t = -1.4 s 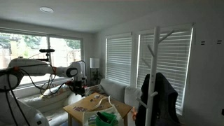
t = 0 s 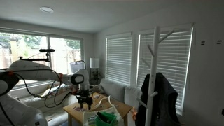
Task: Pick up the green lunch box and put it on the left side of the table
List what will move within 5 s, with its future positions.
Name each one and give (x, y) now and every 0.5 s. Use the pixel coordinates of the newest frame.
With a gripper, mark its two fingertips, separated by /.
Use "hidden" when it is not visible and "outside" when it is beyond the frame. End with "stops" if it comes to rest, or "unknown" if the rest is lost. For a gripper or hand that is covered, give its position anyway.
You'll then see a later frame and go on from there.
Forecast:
green lunch box: (106, 120) (106, 120) (106, 120) (106, 120) (106, 120) (106, 120) (106, 120) (106, 120) (107, 120) (105, 111) (101, 105)
gripper: (90, 109)/(83, 108) (89, 113)/(82, 110) (101, 118)/(94, 115) (108, 121)/(100, 117) (112, 123)/(103, 119) (115, 123)/(106, 118) (119, 123)/(110, 119) outside/(112, 124) (114, 125)/(114, 125) (113, 114)/(112, 114) (112, 111)/(112, 111)

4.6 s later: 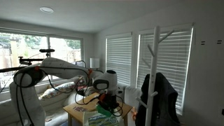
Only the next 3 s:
green lunch box: (105, 109) (100, 104) (95, 99) (93, 98) (87, 99) (82, 100) (82, 101)
gripper: (113, 111)/(112, 111) (112, 109)/(111, 109) (101, 98)/(101, 98) (100, 99)/(99, 98) (94, 99)/(93, 98) (88, 98)/(87, 98) (88, 98)/(88, 98)

